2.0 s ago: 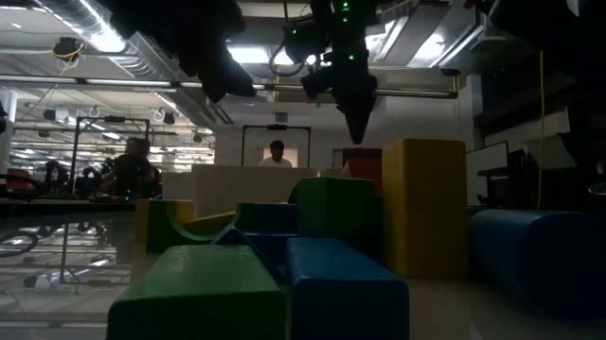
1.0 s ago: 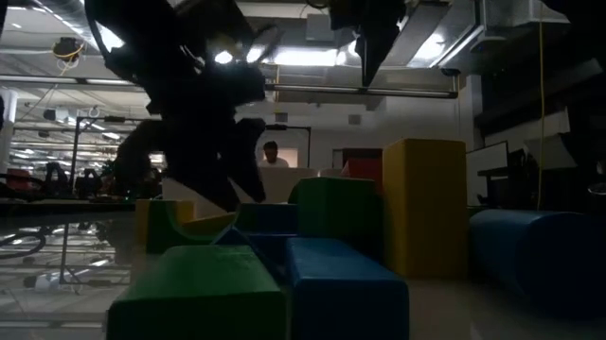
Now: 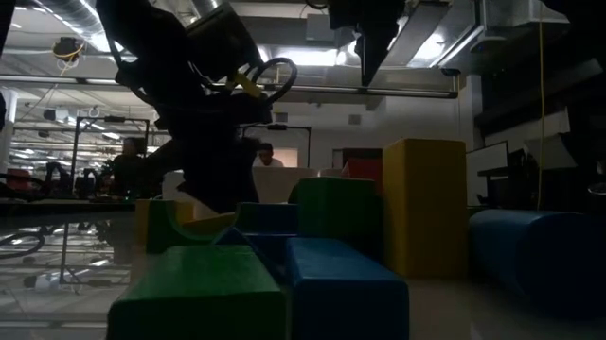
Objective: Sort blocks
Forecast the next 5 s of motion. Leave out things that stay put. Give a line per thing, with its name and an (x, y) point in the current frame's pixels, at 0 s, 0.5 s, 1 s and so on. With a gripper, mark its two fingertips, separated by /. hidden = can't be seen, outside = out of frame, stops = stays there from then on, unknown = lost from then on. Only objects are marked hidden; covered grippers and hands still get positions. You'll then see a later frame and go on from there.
small blue block: hidden (282, 154) (320, 84) (328, 62) (332, 49) (338, 35) (339, 31) (340, 28) stops
robot's left gripper: (256, 219)/(246, 227) (293, 158)/(293, 157) (327, 88)/(333, 78) (335, 73)/(341, 57) (340, 54)/(344, 32) (348, 37)/(352, 14) (352, 28)/(355, 4) (353, 22)/outside (352, 18)/outside stops
robot's right gripper: (367, 77)/(364, 86) (378, 40)/(373, 54) outside (373, 9)/(351, 33) outside/(345, 25) (345, 13)/(329, 26) (347, 7)/(328, 22) outside/(327, 15) outside/(330, 2) outside/(329, 6) outside/(322, 12)

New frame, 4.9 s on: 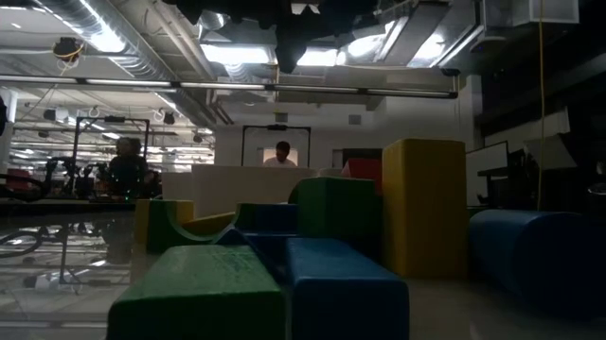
small blue block: (341, 26) (341, 26) (341, 25) (340, 31) (352, 56) (375, 103) hidden hidden hidden hidden hidden
yellow block: (165, 222) (165, 222) (165, 222) (165, 222) (165, 222) (165, 222) (165, 222) (165, 222) (165, 222) (167, 220) (178, 212)
robot's left gripper: (350, 22)/outside (350, 20)/outside (351, 16)/outside (351, 20)/outside (329, 55)/(331, 21) (281, 61)/(280, 32) (277, 99)/(275, 74) (214, 138)/(197, 113) (194, 180)/(162, 166) (181, 224)/(148, 222) (186, 211)/(170, 210)
robot's right gripper: outside/(326, 10) (334, 7)/(316, 21) (329, 17)/(323, 22) (331, 19)/(325, 24) (344, 56)/(339, 58) (366, 111)/(365, 109) (381, 156)/(383, 155) (383, 173)/(385, 171) (382, 173)/(383, 171) (388, 174)/(388, 172) (396, 132)/(393, 133)

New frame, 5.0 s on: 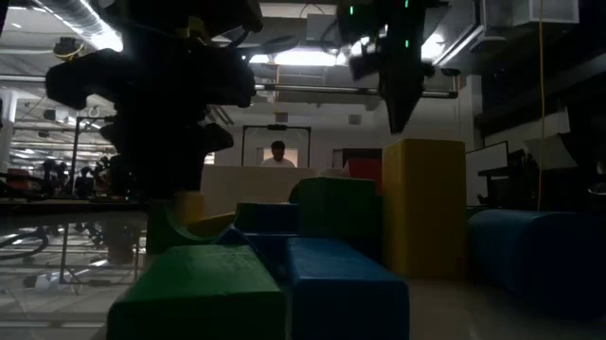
yellow block: (178, 212) (232, 114) hidden hidden hidden hidden hidden hidden hidden hidden hidden
robot's left gripper: (186, 211)/(170, 210) (238, 122)/(232, 117) (252, 137)/(252, 137) (252, 142)/(253, 142) (251, 142)/(252, 142) (251, 142)/(252, 142) (251, 142)/(252, 142) (251, 142)/(252, 142) (251, 142)/(252, 142) (251, 142)/(252, 142) (249, 128)/(250, 127)
robot's right gripper: (396, 132)/(393, 133) (436, 94)/(425, 104) (445, 73)/(432, 87) (447, 60)/(434, 79) (451, 138)/(437, 151) (457, 177)/(442, 186) (432, 172)/(420, 181) (450, 205)/(438, 209) (467, 211)/(450, 212) (463, 219)/(445, 218) (470, 231)/(456, 229)

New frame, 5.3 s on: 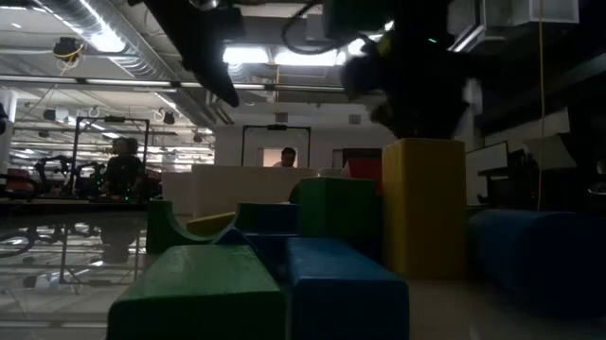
green arch block: (202, 229) (202, 229) (202, 229) (202, 229) (202, 229) (202, 229) (202, 229) (175, 185) (216, 91) (259, 93) hidden
robot's left gripper: (236, 105)/(235, 101) (201, 99)/(199, 89) (190, 98)/(189, 84) (210, 70)/(207, 40) (169, 135)/(155, 97) (160, 205)/(148, 193) (170, 240)/(159, 238) (157, 218)/(143, 214) (199, 88)/(190, 74) (267, 109)/(268, 109) (284, 147)/(287, 149)
robot's right gripper: (420, 177)/(410, 177) (282, 124)/(283, 123) (264, 131)/(271, 130) (274, 105)/(282, 104) (312, 72)/(317, 68) (340, 57)/(343, 53) (344, 58)/(346, 54) (353, 48)/(357, 58) (364, 26)/(370, 41) (423, 68)/(436, 78) (413, 115)/(441, 126)

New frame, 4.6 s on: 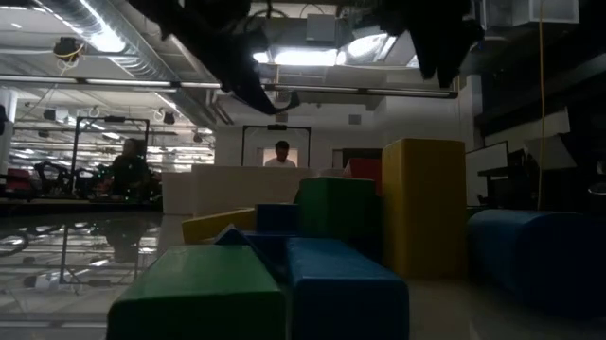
robot's left gripper: (271, 113)/(273, 113) (283, 153)/(287, 157) (282, 155)/(287, 160) (282, 156)/(286, 160) (281, 150)/(286, 154) (260, 106)/(265, 106) (226, 103)/(233, 93) (220, 94)/(229, 76) (221, 95)/(230, 80) stops
robot's right gripper: (426, 81)/(442, 89) (410, 116)/(440, 128) (411, 125)/(452, 143) (415, 207)/(460, 219) (422, 231)/(433, 234) (375, 150)/(383, 152) (317, 120)/(324, 120) (338, 137)/(344, 137) (396, 162)/(401, 163) (390, 191)/(397, 191) (394, 213)/(400, 213)

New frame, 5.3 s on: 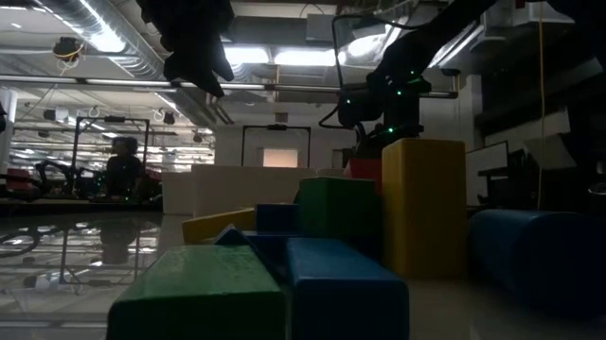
flat yellow block: (221, 226) (221, 226) (221, 226) (221, 226) (221, 226) (221, 226) (221, 183) (222, 129) (228, 119) hidden hidden
robot's left gripper: (221, 95)/(230, 81) (221, 95)/(230, 81) (221, 95)/(230, 81) (212, 85)/(214, 59) (224, 153)/(221, 131) (218, 233)/(214, 235) (207, 229)/(201, 229) (194, 139)/(187, 135) (217, 127)/(215, 128) (219, 146)/(218, 149) (225, 144)/(224, 148)
robot's right gripper: (396, 212)/(399, 211) (333, 153)/(336, 155) (296, 127)/(303, 129) (298, 132)/(307, 134) (322, 153)/(329, 153) (353, 166)/(358, 165) (359, 167)/(363, 167) (352, 163)/(356, 166) (358, 157)/(358, 161) (376, 159)/(373, 163) (375, 211)/(375, 212)

